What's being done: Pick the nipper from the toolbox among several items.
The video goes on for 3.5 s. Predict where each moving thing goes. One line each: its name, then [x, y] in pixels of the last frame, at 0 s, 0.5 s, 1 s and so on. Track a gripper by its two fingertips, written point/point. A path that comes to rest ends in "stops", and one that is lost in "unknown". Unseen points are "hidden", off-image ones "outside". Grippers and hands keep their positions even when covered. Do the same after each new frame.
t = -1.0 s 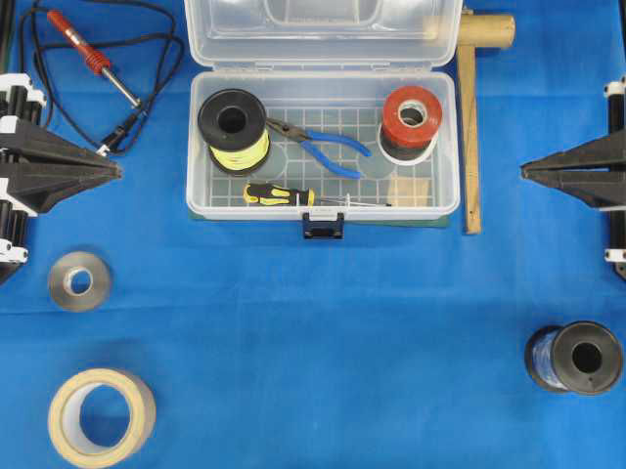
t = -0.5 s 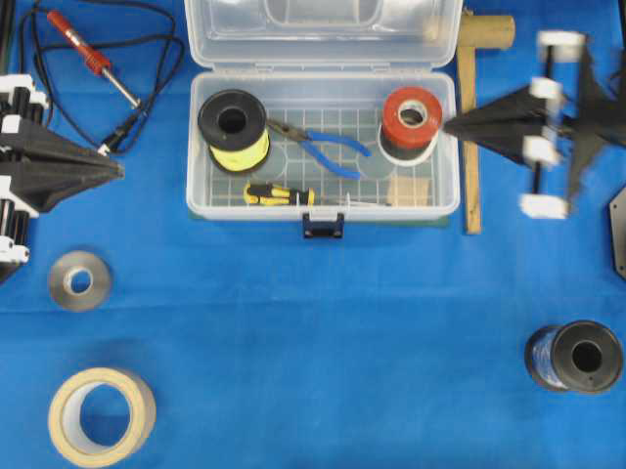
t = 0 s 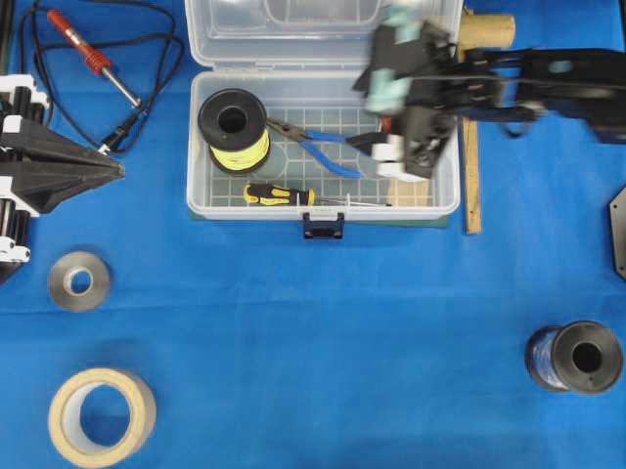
blue-handled nipper: [320, 146] [320, 146] [316, 138] [311, 111] [328, 106] [327, 257] [326, 305] [323, 307]
robot's right gripper: [344, 143]/[358, 86] [325, 148]/[336, 105] [324, 133]/[327, 119] [326, 113]/[330, 99] [352, 92]/[357, 75] [350, 250]/[349, 232] [339, 305]/[339, 289] [342, 328]/[346, 270]

